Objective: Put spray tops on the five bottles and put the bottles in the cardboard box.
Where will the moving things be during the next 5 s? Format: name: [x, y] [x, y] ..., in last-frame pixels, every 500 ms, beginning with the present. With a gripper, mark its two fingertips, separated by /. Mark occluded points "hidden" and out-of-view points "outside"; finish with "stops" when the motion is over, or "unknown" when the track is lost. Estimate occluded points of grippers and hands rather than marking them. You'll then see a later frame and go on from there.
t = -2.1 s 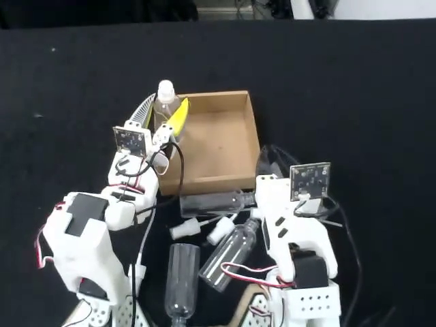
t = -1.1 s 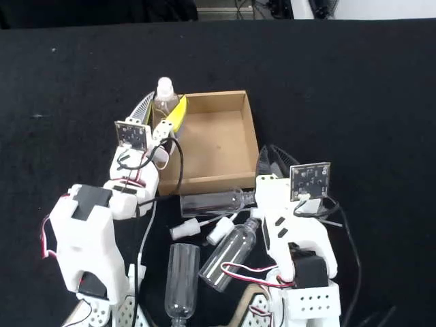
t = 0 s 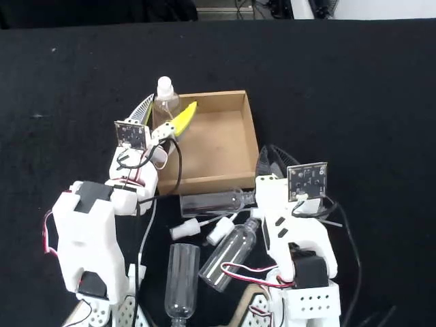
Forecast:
white spray top with tube: [139, 262] [139, 262] [139, 262] [139, 262] [139, 262] [139, 262] [139, 262] [138, 262] [130, 256] [127, 253] [124, 254]
left gripper: [154, 94]/[197, 102] [148, 92]/[195, 102] [138, 109]/[189, 119] [135, 127]/[185, 136] [123, 183]/[170, 195] [109, 213]/[157, 233] [113, 236]/[152, 258] [123, 249]/[153, 266] [122, 226]/[144, 234] [115, 223]/[146, 237] [110, 246]/[143, 267]

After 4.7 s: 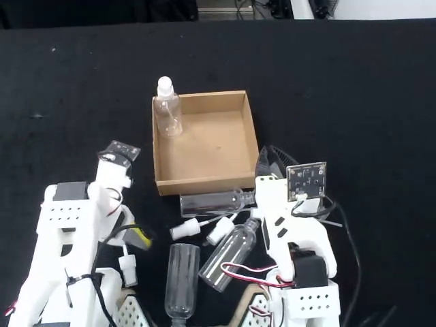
white spray top with tube: [127, 253] [123, 255] [131, 258] [120, 245] [110, 234] [104, 227] [79, 205] [81, 208] [91, 218] [131, 217] [203, 213]
left gripper: [111, 226]/[149, 247] [109, 259]/[138, 279] [117, 264]/[138, 276] [106, 254]/[127, 268] [97, 245]/[117, 260] [89, 235]/[107, 247] [65, 216]/[83, 225] [62, 216]/[78, 230] [65, 222]/[78, 243] [107, 215]/[112, 236] [180, 216]/[178, 236]
right gripper: [264, 146]/[270, 145] [264, 146]/[270, 145] [264, 146]/[270, 145] [264, 146]/[270, 145] [264, 146]/[270, 145] [264, 146]/[270, 145] [264, 146]/[270, 145] [266, 146]/[272, 145] [268, 146]/[275, 145] [302, 138]/[309, 139] [368, 148]/[376, 149]

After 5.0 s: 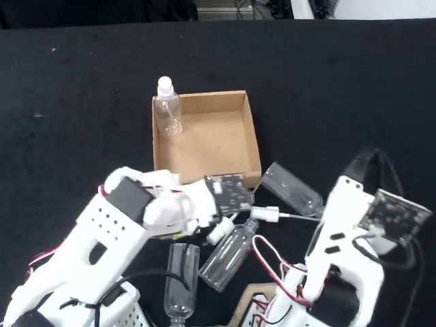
white spray top with tube: [203, 213] [242, 203] [267, 217] [270, 225] stops
clear plastic bottle: [182, 284] [182, 284] [181, 284] [181, 284] [181, 284] [181, 284] [179, 283] [176, 282] [159, 285] [160, 287] [163, 287]
clear plastic bottle: [230, 256] [230, 256] [230, 258] [235, 261] [235, 261] [235, 261] [237, 259] [241, 257] stops
left gripper: [180, 216]/[178, 236] [218, 200]/[222, 219] [253, 206]/[258, 228] [222, 176]/[229, 217] [197, 204]/[212, 239] [172, 231]/[196, 260] [162, 247]/[193, 269] [161, 255]/[200, 269] [163, 243]/[183, 248] [158, 228]/[173, 229] [143, 238]/[174, 257]
right gripper: [368, 148]/[376, 149] [426, 144]/[434, 146] outside outside outside outside outside outside outside outside outside

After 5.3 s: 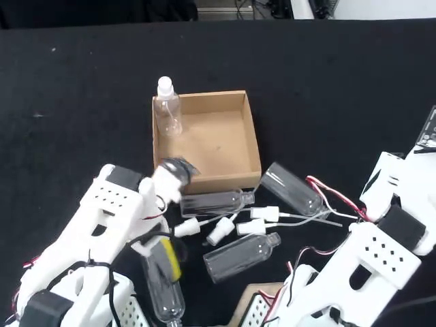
clear plastic bottle: [163, 287] [170, 258] [176, 229] [174, 229] [174, 229] [174, 229] [173, 235] [172, 242] [172, 249] [162, 254] [106, 230]
clear plastic bottle: [241, 257] [248, 255] [254, 254] stops
white spray top with tube: [200, 224] [199, 217] [199, 210] [199, 210] [199, 210] [199, 210] [199, 212] [200, 215] [200, 217] [201, 223] [201, 223]
left gripper: [133, 248]/[176, 281] [128, 234]/[168, 264] [123, 219]/[160, 247] [109, 213]/[142, 258] [155, 211]/[166, 267] [170, 213]/[174, 263] [169, 219]/[169, 270] [167, 225]/[164, 277] [166, 232]/[159, 284] [154, 242]/[149, 275] [85, 223]/[93, 252]

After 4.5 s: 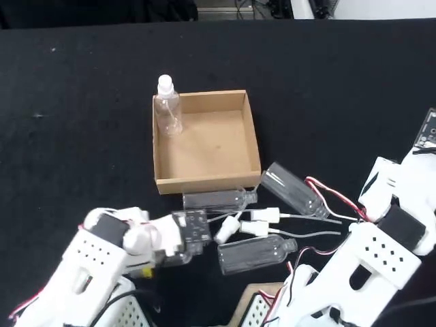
clear plastic bottle: [162, 254] [106, 230] [44, 240] [40, 238] [37, 236] [33, 236] [38, 214] [44, 205] [45, 203] [36, 199] [31, 196]
left gripper: [154, 242]/[149, 275] [85, 223]/[93, 252] [27, 230]/[52, 249] [29, 229]/[57, 250] [31, 227]/[62, 251] [29, 221]/[54, 243] [26, 202]/[57, 212] [22, 188]/[55, 187] [16, 180]/[45, 171] [7, 178]/[32, 166] [1, 177]/[24, 163]
right gripper: outside [388, 178]/[416, 187] [310, 163]/[337, 163] [271, 190]/[295, 183] [232, 217]/[253, 202] [217, 228]/[236, 210] [213, 231]/[230, 211] [205, 238]/[215, 215] [196, 244]/[198, 218] [189, 246]/[189, 219] [184, 243]/[180, 217]

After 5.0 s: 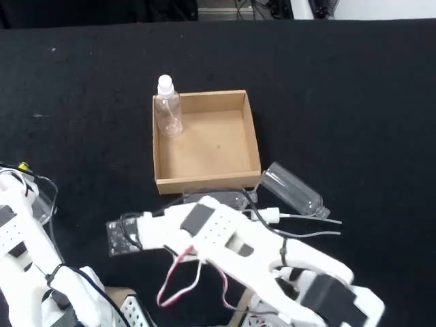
clear plastic bottle: [31, 196] [31, 197] [35, 200] [43, 179] [64, 161] [93, 146] [118, 138] [125, 132] [123, 130] [125, 136] [125, 136]
clear plastic bottle: [255, 254] [257, 259] [258, 264] stops
white spray top with tube: hidden hidden hidden [192, 140] [207, 126] [223, 100] [202, 65] [162, 38] [121, 50] [111, 71] [107, 57]
white spray top with tube: [234, 220] [237, 228] [238, 232] stops
left gripper: [1, 177]/[24, 163] [1, 178]/[22, 163] [3, 183]/[29, 170] [11, 158]/[45, 148] [35, 143]/[73, 134] [67, 134]/[106, 126] [94, 122]/[134, 121] [102, 115]/[142, 116] [99, 114]/[140, 114] [105, 121]/[144, 121] [105, 121]/[144, 121]
right gripper: [184, 243]/[180, 217] [187, 240]/[183, 218] [186, 236]/[183, 218] [169, 164]/[181, 144] [178, 117]/[197, 97] [194, 86]/[215, 68] [172, 48]/[196, 30] [132, 19]/[157, 6] [90, 33]/[111, 18] [78, 57]/[99, 41] [76, 44]/[95, 28]

